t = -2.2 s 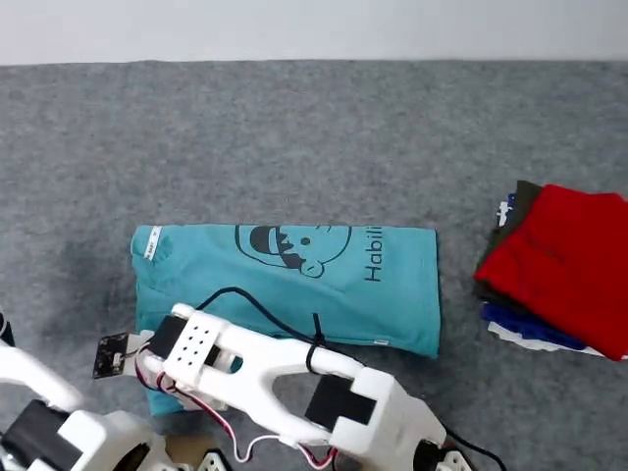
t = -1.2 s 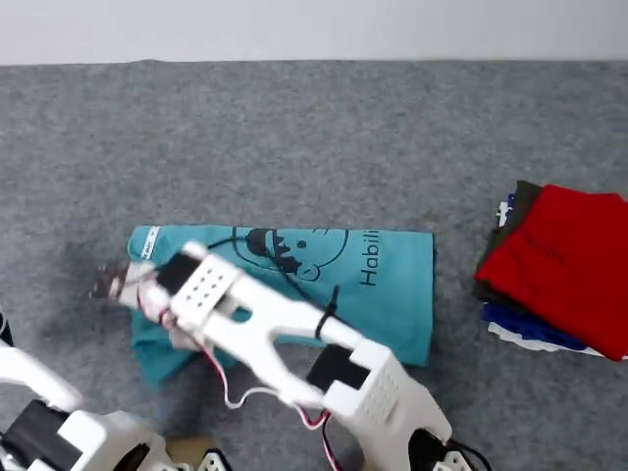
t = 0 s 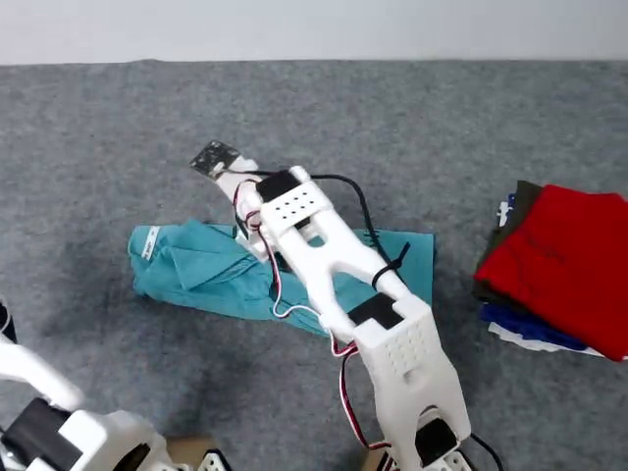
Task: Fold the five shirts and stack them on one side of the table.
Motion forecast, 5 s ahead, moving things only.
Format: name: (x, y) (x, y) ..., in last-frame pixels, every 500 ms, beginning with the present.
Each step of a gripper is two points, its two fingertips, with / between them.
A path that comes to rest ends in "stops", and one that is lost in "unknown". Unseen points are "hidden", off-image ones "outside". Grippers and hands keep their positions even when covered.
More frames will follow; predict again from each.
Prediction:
right gripper: (271, 262)/(275, 257) (212, 267)/(216, 262) (194, 293)/(198, 288) (198, 218)/(208, 206) (199, 247)/(209, 234) (199, 277)/(211, 262) (200, 306)/(212, 289) (228, 298)/(239, 285) (256, 297)/(265, 287) (268, 320)/(275, 312) (260, 325)/(267, 318)

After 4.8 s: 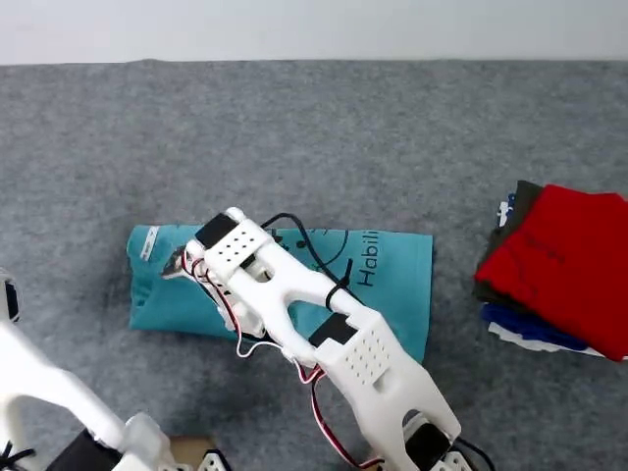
left gripper: (14, 292)/(4, 294) (14, 292)/(4, 294) (14, 292)/(4, 294) (16, 290)/(6, 292) (69, 259)/(59, 259) (49, 279)/(39, 279) (70, 302)/(60, 302) (82, 312)/(72, 312) (86, 315)/(77, 315) stops
right gripper: (262, 332)/(269, 325) (256, 314)/(263, 307) (293, 304)/(300, 297) (290, 303)/(297, 296) (316, 247)/(327, 241) (387, 285)/(403, 276) (381, 264)/(405, 261) (379, 248)/(400, 243) (388, 238)/(405, 235) (401, 243)/(415, 240) (408, 247)/(423, 243)

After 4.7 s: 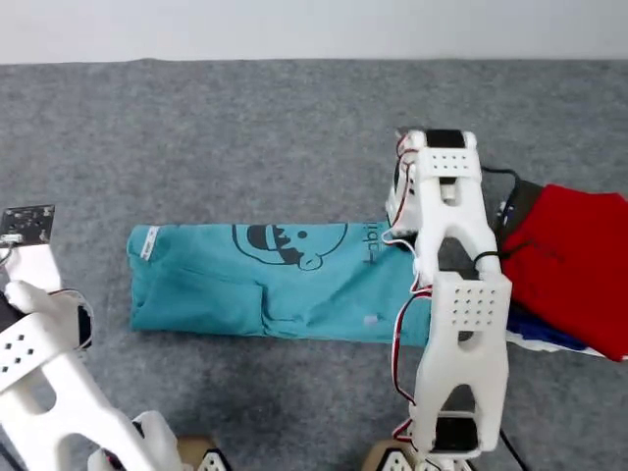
teal printed shirt: (283, 281) (283, 281) (283, 281) (283, 281) (294, 280) (312, 279) (328, 275) (304, 277) (275, 276) (261, 275) (250, 275)
left gripper: (86, 314)/(77, 314) (86, 314)/(77, 314) (86, 314)/(77, 314) (86, 314)/(77, 314) (86, 314)/(77, 314) (86, 314)/(77, 314) (86, 314)/(77, 314) (84, 311)/(74, 311) (82, 311)/(72, 311) (87, 323)/(77, 323) (91, 333)/(81, 333)
right gripper: (405, 248)/(418, 244) (410, 247)/(427, 242) (399, 261)/(441, 256) (384, 277)/(434, 269) (396, 278)/(429, 270) (423, 273)/(434, 268) (424, 258)/(430, 255) (351, 256)/(356, 253) (276, 265)/(282, 261) (232, 266)/(237, 262) (203, 263)/(210, 256)

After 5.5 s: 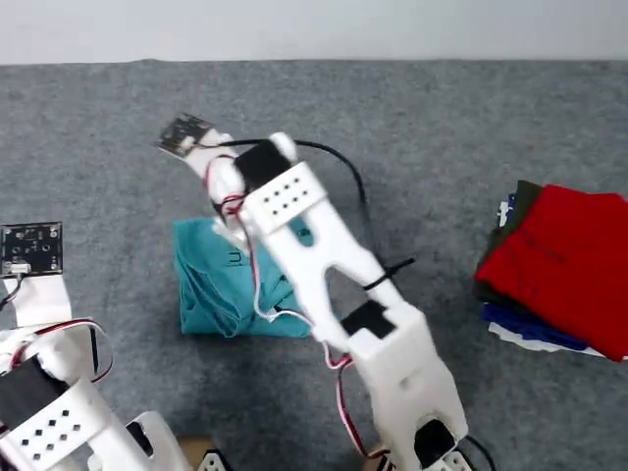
left gripper: (91, 333)/(81, 333) (80, 337)/(71, 338) (60, 355)/(51, 356) (40, 373)/(31, 375) (68, 367)/(56, 365) (127, 344)/(111, 336) (186, 322)/(167, 306) (227, 333)/(205, 315) (248, 336)/(229, 320) (238, 326)/(234, 321) (232, 324)/(227, 320)
right gripper: (232, 241)/(247, 227) (268, 275)/(281, 264) (247, 304)/(257, 293) (225, 333)/(233, 323) (252, 313)/(260, 304) (310, 261)/(322, 252) (369, 209)/(383, 201) (446, 244)/(458, 240) (493, 265)/(505, 263) stops

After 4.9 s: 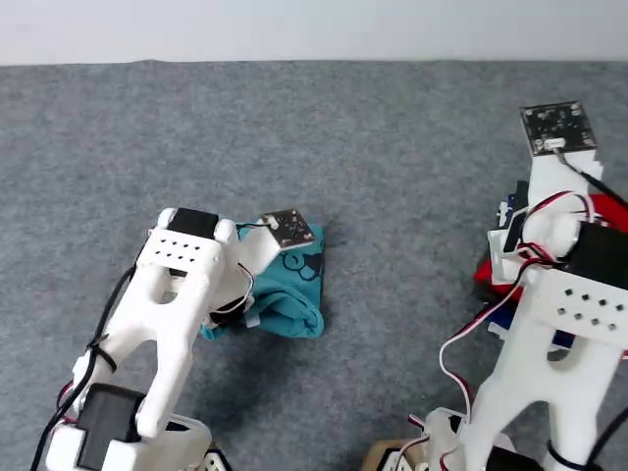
teal printed shirt: (247, 280) (246, 289) (245, 290) (241, 289) (237, 288) (234, 288) (235, 289) (237, 291) stops
left gripper: (232, 319)/(227, 315) (234, 342)/(228, 339) (224, 344)/(218, 340) (199, 330)/(193, 326) (174, 316)/(168, 312) (168, 320)/(161, 315) (171, 304)/(161, 297) (177, 284)/(161, 273) (182, 263)/(162, 249) (184, 235)/(165, 223) (186, 208)/(168, 197)
right gripper: (498, 265)/(509, 263) (498, 265)/(509, 263) (498, 265)/(509, 263) (497, 266)/(509, 264) (496, 267)/(508, 265) (471, 269)/(483, 265) (465, 268)/(477, 264) stops

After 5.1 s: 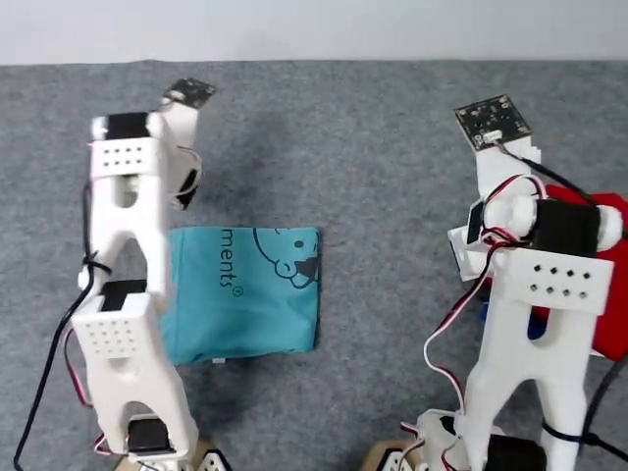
teal printed shirt: (238, 293) (238, 293) (238, 293) (238, 293) (239, 293) (258, 294) (324, 259) (361, 238) stops
left gripper: (186, 202)/(169, 192) (103, 245)/(89, 240) (35, 281)/(23, 281) (28, 295)/(17, 295) (27, 297)/(16, 297) (27, 297)/(16, 297) (27, 297)/(16, 297) (32, 302)/(21, 302) (35, 305)/(25, 305) stops
right gripper: (462, 265)/(474, 261) (377, 293)/(391, 289) (303, 316)/(318, 313) (275, 323)/(291, 320) (267, 331)/(280, 329) (291, 319)/(303, 315) (368, 254)/(376, 247) (405, 205)/(413, 196) (385, 198)/(402, 194) (368, 213)/(405, 219) (359, 236)/(422, 252)

